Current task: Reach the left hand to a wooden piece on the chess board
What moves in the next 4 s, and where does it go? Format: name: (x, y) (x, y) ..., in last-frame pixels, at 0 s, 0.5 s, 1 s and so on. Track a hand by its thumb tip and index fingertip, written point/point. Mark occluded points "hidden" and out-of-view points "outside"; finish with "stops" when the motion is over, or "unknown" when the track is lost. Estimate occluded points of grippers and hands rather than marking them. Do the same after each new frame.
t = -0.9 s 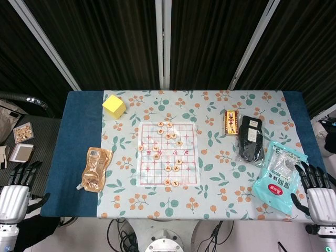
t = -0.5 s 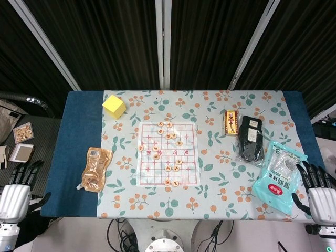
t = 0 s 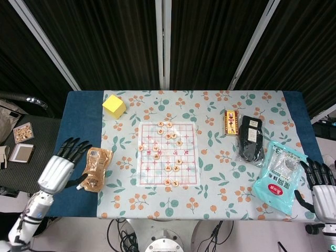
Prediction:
round wooden chess piece: (156, 156) (156, 156) (156, 156) (156, 156) (156, 156) (156, 156) (156, 157) (155, 149) (155, 149)
left robot hand: (87, 174)/(91, 145) (125, 166)/(134, 144) (145, 163)/(155, 146) (150, 163)/(158, 150) (155, 162)/(162, 152) (155, 160)/(159, 153) (155, 160)/(158, 154) (154, 152)/(157, 145) (154, 152)/(159, 145)
right robot hand: (296, 191)/(301, 162) (293, 192)/(299, 163) (296, 194)/(304, 164) (299, 192)/(308, 163) stops

